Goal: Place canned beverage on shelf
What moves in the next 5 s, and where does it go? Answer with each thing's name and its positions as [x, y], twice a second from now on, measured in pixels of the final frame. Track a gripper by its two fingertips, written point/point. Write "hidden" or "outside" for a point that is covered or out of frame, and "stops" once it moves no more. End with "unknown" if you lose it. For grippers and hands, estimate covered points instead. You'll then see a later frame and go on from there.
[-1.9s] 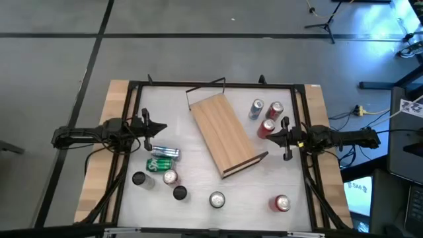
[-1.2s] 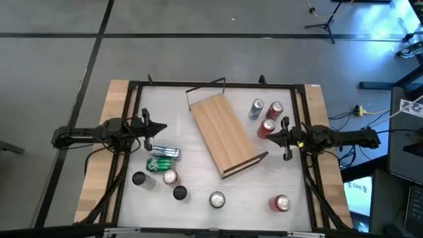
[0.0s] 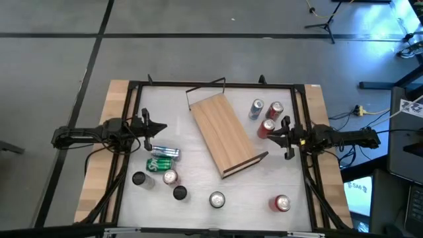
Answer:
robot's right gripper: [267, 136]/[267, 133] [269, 139]/[268, 126] [279, 131]/[276, 116] [274, 111]/[281, 98] [272, 98]/[283, 85] [258, 93]/[268, 82] [253, 98]/[261, 89] [254, 101]/[263, 91] [255, 111]/[263, 102] [253, 110]/[261, 101] [254, 109]/[260, 102]

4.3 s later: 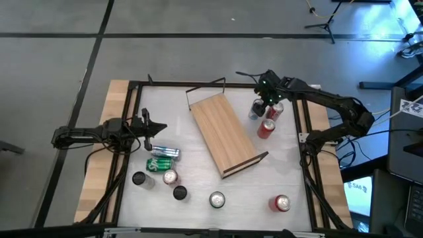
slim blue and silver can: [256, 109] [255, 109] [254, 105] [250, 98] [239, 90] [229, 89] [225, 96] stops
robot's right gripper: [252, 109]/[260, 100] [253, 110]/[260, 102] [254, 108]/[258, 102] [250, 101]/[254, 94] [240, 85]/[244, 78] [228, 90]/[231, 83] [225, 96]/[227, 89] [224, 96]/[226, 88] stops

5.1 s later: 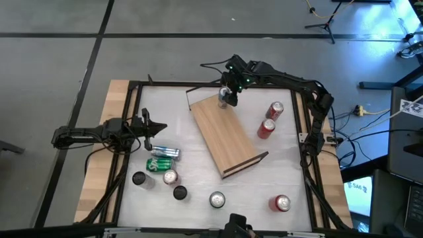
robot's left gripper: [167, 126]/[167, 126] [167, 126]/[167, 126] [167, 126]/[167, 126] [167, 125]/[167, 125] [164, 118]/[164, 123] [166, 114]/[167, 123] [170, 128]/[171, 137] [160, 142]/[160, 151] [159, 144]/[159, 153] [159, 148]/[158, 157] [160, 149]/[159, 158]
robot's right gripper: [223, 99]/[225, 89] [223, 99]/[225, 89] [222, 101]/[225, 88] [226, 102]/[229, 89] [234, 97]/[238, 83] [247, 111]/[248, 93] [246, 128]/[245, 111] [236, 144]/[232, 126] [232, 148]/[229, 130] stops

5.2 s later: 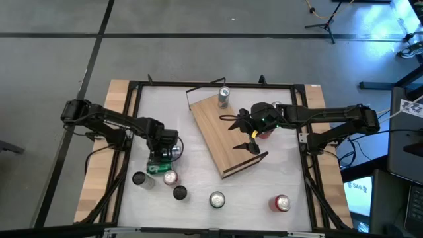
slim blue and silver can: [167, 152] [168, 146] [169, 144] [171, 145] [173, 144] [180, 141] [188, 140] [195, 140] [201, 132] stops
robot's left gripper: [160, 148]/[160, 157] [160, 143]/[162, 152] [160, 143]/[163, 150] [164, 141]/[167, 150] [164, 143]/[167, 150] [172, 144]/[174, 151] [184, 145]/[185, 151] [188, 148]/[190, 152] [196, 141]/[200, 143] [201, 140]/[205, 140] [202, 142]/[206, 141]
robot's right gripper: [232, 148]/[229, 130] [232, 148]/[229, 130] [232, 148]/[229, 130] [232, 148]/[229, 130] [232, 148]/[229, 130] [232, 148]/[229, 130] [226, 143]/[223, 124] [221, 145]/[217, 124] [217, 143]/[215, 125] [213, 134]/[211, 120] [211, 128]/[209, 115]

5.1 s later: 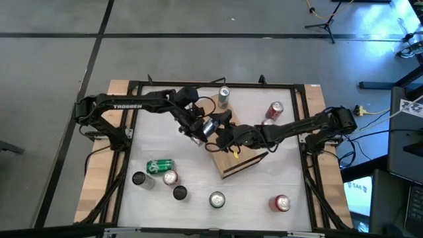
robot's left gripper: [202, 142]/[206, 142] [202, 142]/[206, 141] [203, 141]/[207, 140] [203, 139]/[207, 140] [201, 137]/[205, 137] [199, 139]/[203, 139] [199, 138]/[203, 137] [200, 139]/[203, 140] [200, 138]/[202, 140] [196, 132]/[199, 133] [188, 116]/[189, 122]

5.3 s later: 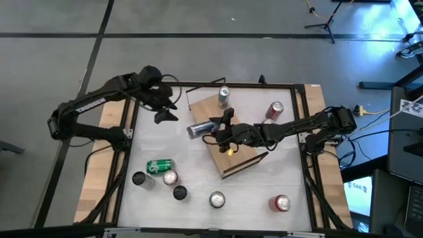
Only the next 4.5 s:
robot's left gripper: [177, 110]/[178, 120] [174, 116]/[172, 128] [185, 119]/[180, 134] [192, 112]/[188, 129] [195, 109]/[192, 126] [198, 111]/[195, 128] [202, 114]/[198, 132] [209, 116]/[204, 135] [209, 113]/[206, 132] [209, 117]/[207, 129]
robot's right gripper: [208, 129]/[210, 118] [202, 128]/[204, 116] [198, 134]/[199, 122] stops

